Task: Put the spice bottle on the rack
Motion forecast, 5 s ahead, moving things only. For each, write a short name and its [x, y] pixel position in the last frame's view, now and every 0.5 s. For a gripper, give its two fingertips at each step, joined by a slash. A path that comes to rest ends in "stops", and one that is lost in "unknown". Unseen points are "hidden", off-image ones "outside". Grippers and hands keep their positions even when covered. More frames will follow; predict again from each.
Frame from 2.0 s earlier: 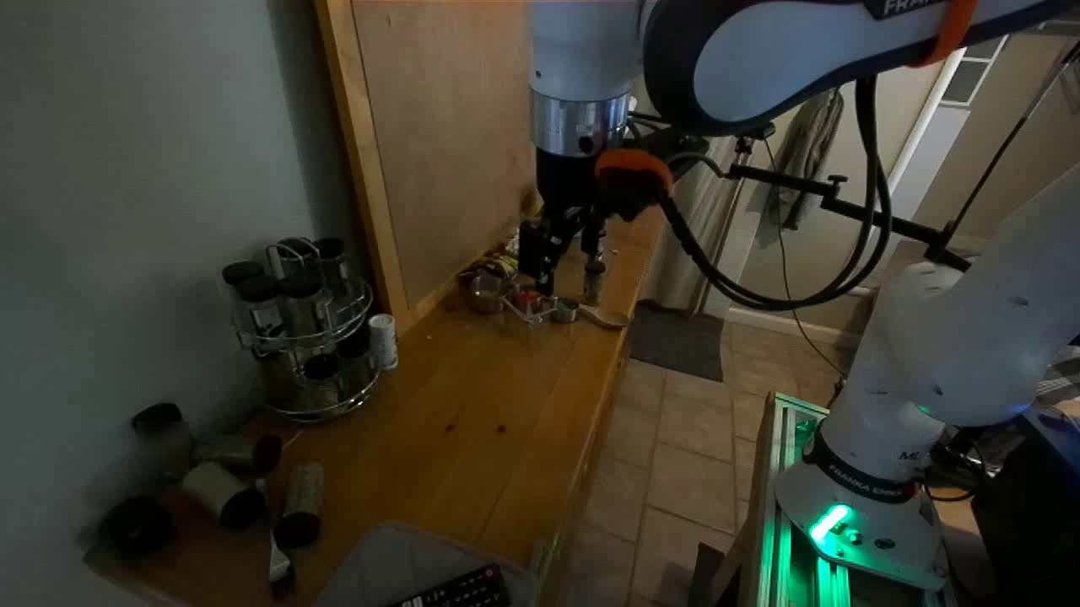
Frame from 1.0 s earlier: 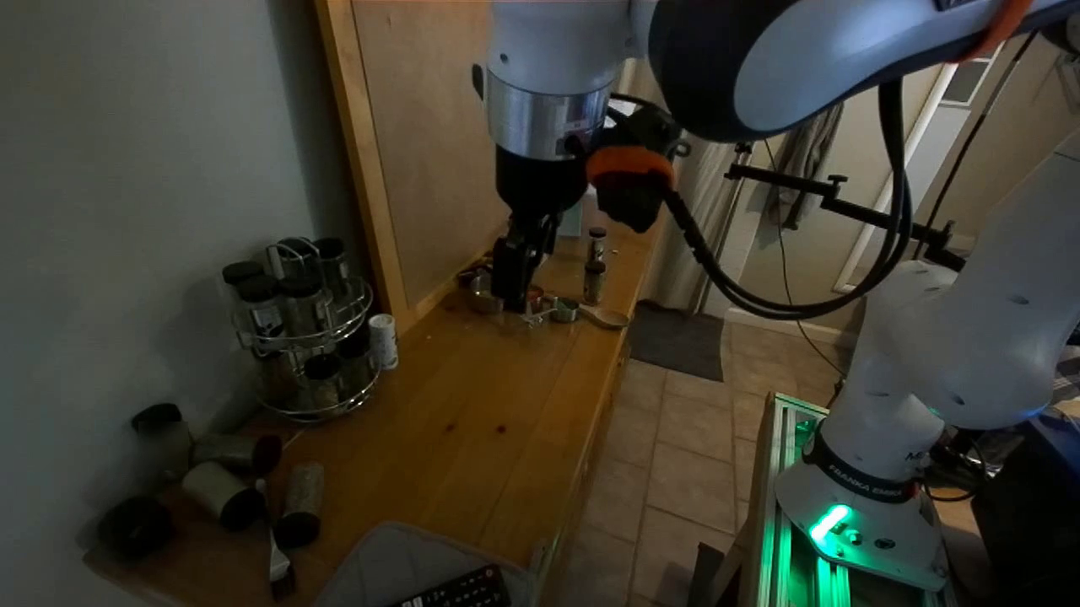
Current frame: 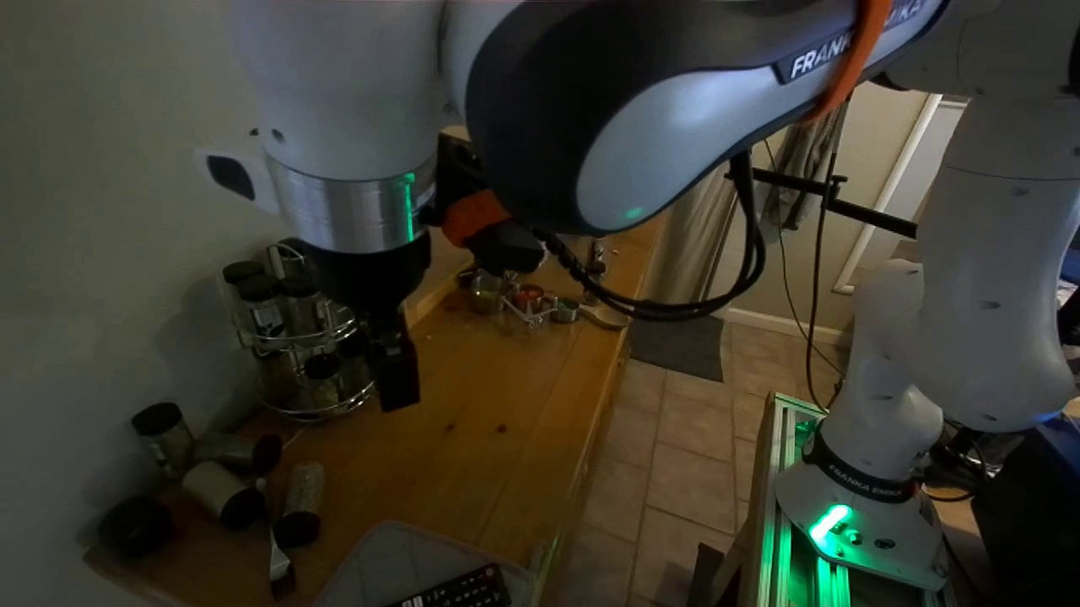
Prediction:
gripper: [371, 323]/[392, 399] [333, 327]/[364, 401] [332, 369]/[385, 437] [290, 441]/[365, 488] [273, 482]/[351, 515] [269, 498]/[344, 528] [258, 503]/[333, 528] [248, 519]/[329, 531] [256, 516]/[336, 519] [266, 514]/[330, 514] [270, 519]/[327, 517]

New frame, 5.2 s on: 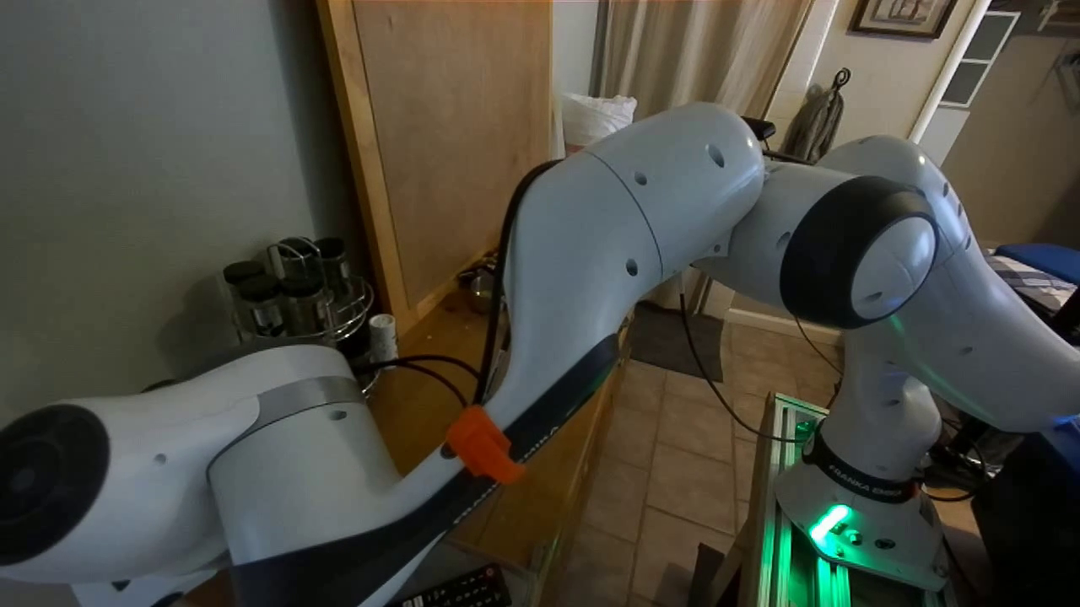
glass spice bottle with black lid: hidden hidden [289, 475] [304, 459] [302, 461] [332, 451] [344, 442] [347, 367] [375, 309] [392, 275] [383, 258]
gripper: [275, 520]/[323, 517] [291, 494]/[331, 495] [287, 467]/[328, 478] [266, 456]/[305, 477] [257, 440]/[282, 472] [314, 417]/[323, 450] [323, 414]/[332, 446] [328, 330]/[322, 352] [371, 276]/[357, 290] [395, 247]/[379, 259] [386, 228]/[368, 238]

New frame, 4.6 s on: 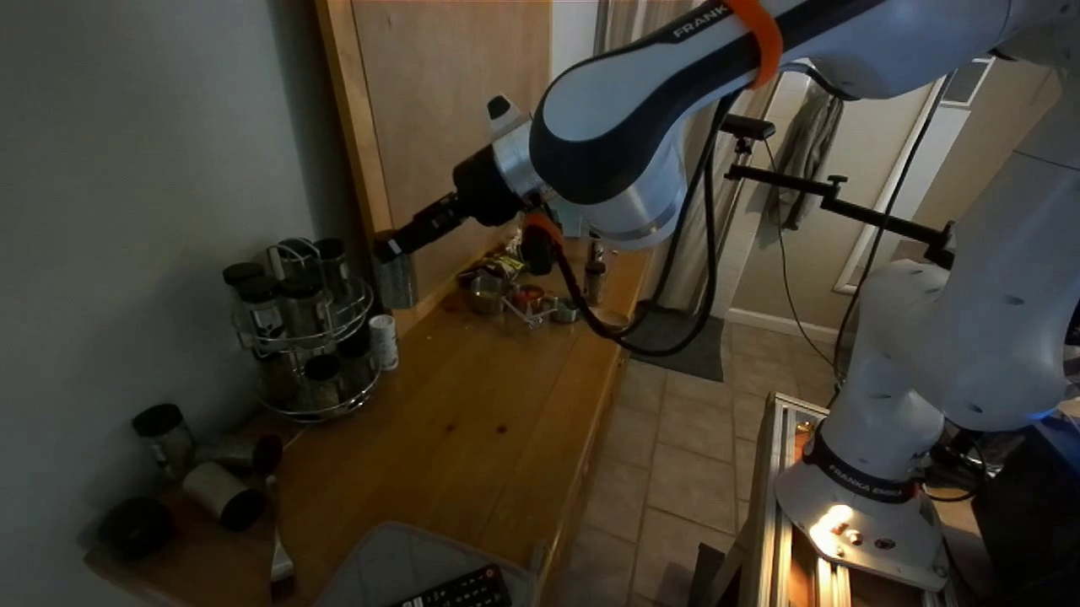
glass spice bottle with black lid: [395, 270] [380, 256] [359, 251] [350, 264] [342, 278] [339, 296] stops
gripper: [396, 243]/[379, 254] [383, 225]/[364, 236] [363, 223]/[343, 233] [338, 227]/[316, 239] [345, 251]/[324, 264] [343, 266]/[324, 280] [346, 271]/[319, 294] [362, 250]/[329, 276] [373, 246]/[339, 271] [411, 246]/[376, 272] [475, 222]/[451, 245]

